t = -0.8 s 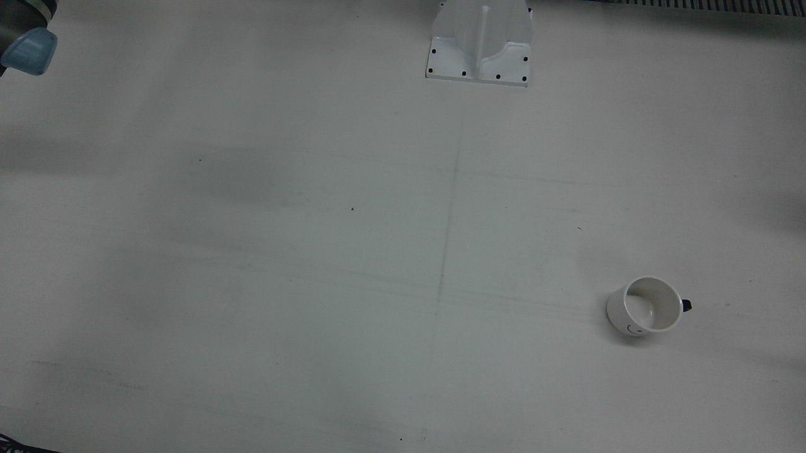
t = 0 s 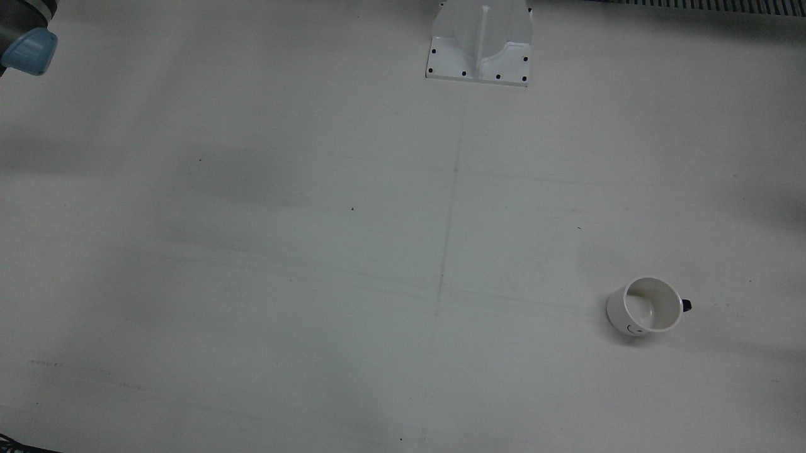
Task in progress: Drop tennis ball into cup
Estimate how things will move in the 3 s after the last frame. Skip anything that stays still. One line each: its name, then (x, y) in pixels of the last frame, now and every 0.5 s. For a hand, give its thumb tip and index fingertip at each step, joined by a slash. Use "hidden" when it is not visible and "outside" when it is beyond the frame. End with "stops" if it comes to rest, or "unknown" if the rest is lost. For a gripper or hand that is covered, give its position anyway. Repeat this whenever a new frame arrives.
yellow tennis ball: hidden hidden (719, 291) (696, 295) (668, 299) (648, 308) (642, 311)
five-fingered robot hand: outside outside (686, 232)/(681, 287) (677, 238)/(664, 291) (666, 246)/(643, 295) (709, 260)/(696, 359) outside

